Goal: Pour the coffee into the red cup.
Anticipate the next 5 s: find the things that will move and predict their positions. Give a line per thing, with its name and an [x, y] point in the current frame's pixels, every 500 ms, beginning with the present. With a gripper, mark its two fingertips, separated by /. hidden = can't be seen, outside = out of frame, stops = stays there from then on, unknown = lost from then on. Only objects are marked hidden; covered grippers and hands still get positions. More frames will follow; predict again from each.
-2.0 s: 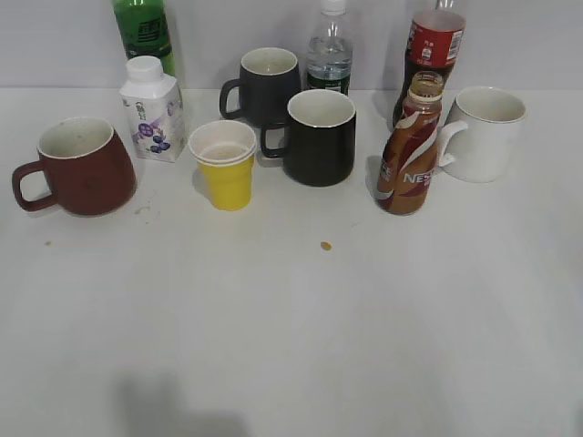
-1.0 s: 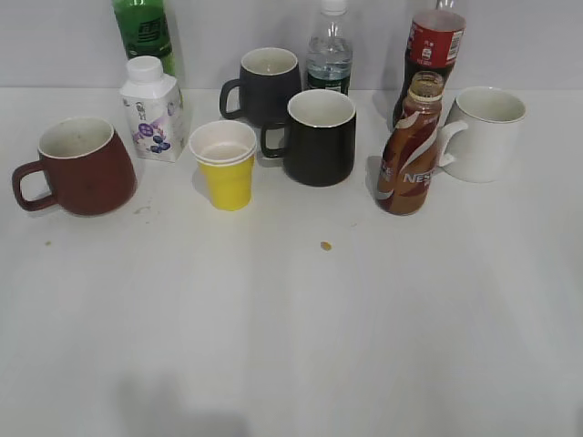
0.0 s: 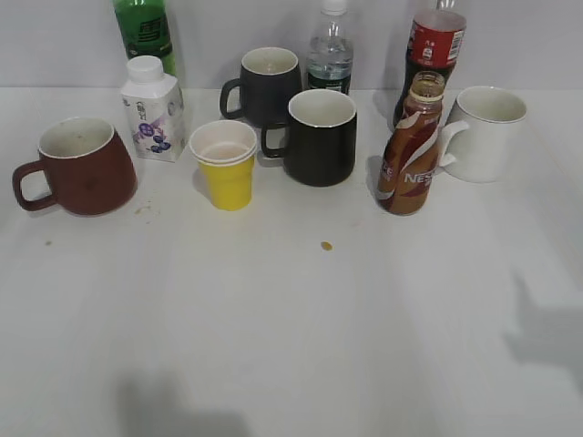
red mug: [79, 167] [79, 167] [79, 167] [79, 167] [79, 167] [82, 163] [78, 152] [64, 148] [74, 162] [117, 179] [177, 192]
brown Nescafe coffee bottle: [410, 147] [410, 147] [410, 147] [410, 147] [410, 147] [410, 147] [410, 147] [410, 147] [408, 145] [406, 121] [406, 84]
robot's left gripper: outside outside outside outside/[18, 200] [14, 181]/[35, 182] [33, 163]/[50, 163] [44, 155]/[50, 155] [17, 131]/[24, 132] [36, 136]/[42, 138] [76, 150]/[82, 153] [162, 174]/[167, 178]
robot's right gripper: outside outside [553, 151]/outside [553, 144]/outside [553, 144]/outside [551, 146]/outside [538, 161]/outside [426, 197]/[478, 176] [384, 193]/[431, 180] [376, 171]/[415, 162] [383, 147]/[422, 130]

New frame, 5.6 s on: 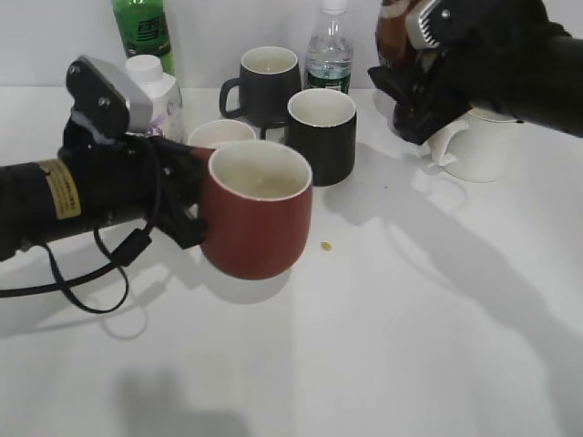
red mug: [250, 208] [264, 205] [278, 201] [287, 192] [290, 205] [292, 216] [294, 226] stops
brown Nescafe coffee bottle: [406, 38] [386, 57] [372, 73] [368, 78] [364, 81] [364, 84] [364, 86] [364, 85] [364, 83] [364, 77] [366, 69]
robot's left gripper: [223, 163]/[228, 167] [227, 156]/[231, 160] [255, 161]/[259, 165] [262, 143]/[267, 147] [269, 151]/[273, 156] [272, 156]/[276, 161] [281, 163]/[285, 169] stops
robot's right gripper: [380, 71]/[418, 30] [357, 95]/[380, 43] [360, 95]/[373, 39] [359, 99]/[367, 42] [360, 97]/[363, 41] [360, 93]/[359, 38] [361, 92]/[357, 37] [361, 85]/[356, 30] [360, 79]/[353, 25] [357, 71]/[350, 17] [360, 70]/[357, 13]

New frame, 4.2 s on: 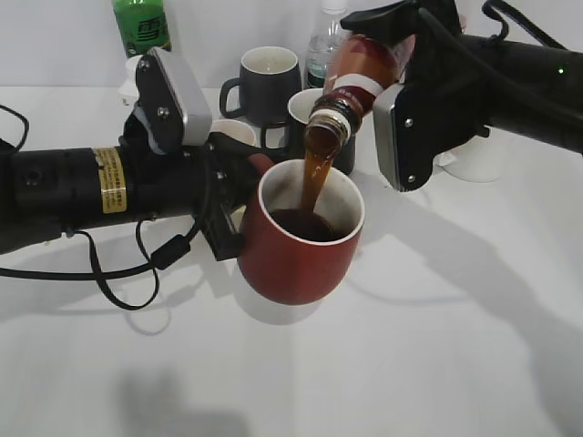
red mug: [294, 230] [294, 228] [293, 225] [284, 190] [192, 151] [130, 149] [117, 165] [123, 173] [131, 176] stops
brown Nescafe coffee bottle: [363, 83] [365, 74] [366, 66] [372, 49] [404, 20] [428, 45] [431, 91] [426, 118] [422, 133] [420, 136] [417, 138]
robot's left gripper: [283, 166]/[286, 171] [282, 166]/[286, 172] [282, 165]/[285, 171] [269, 136]/[273, 141] [170, 103]/[175, 106] [78, 114]/[84, 117] [79, 139]/[85, 141] [87, 159]/[93, 160] [86, 159]/[107, 163] [73, 180]/[97, 186] [45, 179]/[71, 182]
robot's right gripper: [359, 76]/[352, 23] [358, 70]/[351, 15] [359, 75]/[361, 18] [349, 75]/[373, 20] [362, 22]/outside [395, 72]/[440, 59] [391, 128]/[432, 118] [395, 145]/[435, 138] [390, 166]/[429, 159] [381, 184]/[430, 173] [402, 206]/[453, 195]

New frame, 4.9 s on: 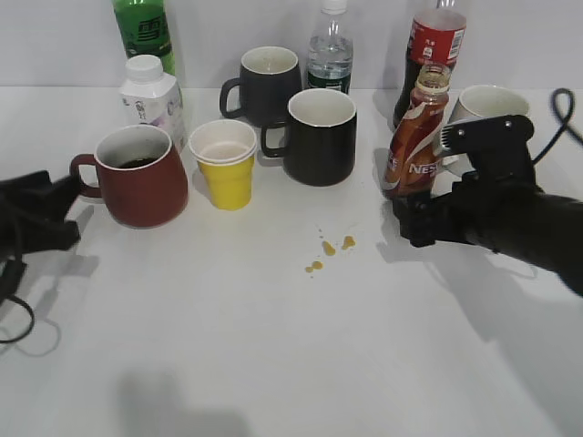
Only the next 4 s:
robot's left gripper: [50, 183]/[76, 186] [7, 189]/[36, 189] outside outside stops
robot's right gripper: [399, 203]/[451, 191] [424, 212]/[479, 200] [556, 299]/outside outside outside outside outside stops

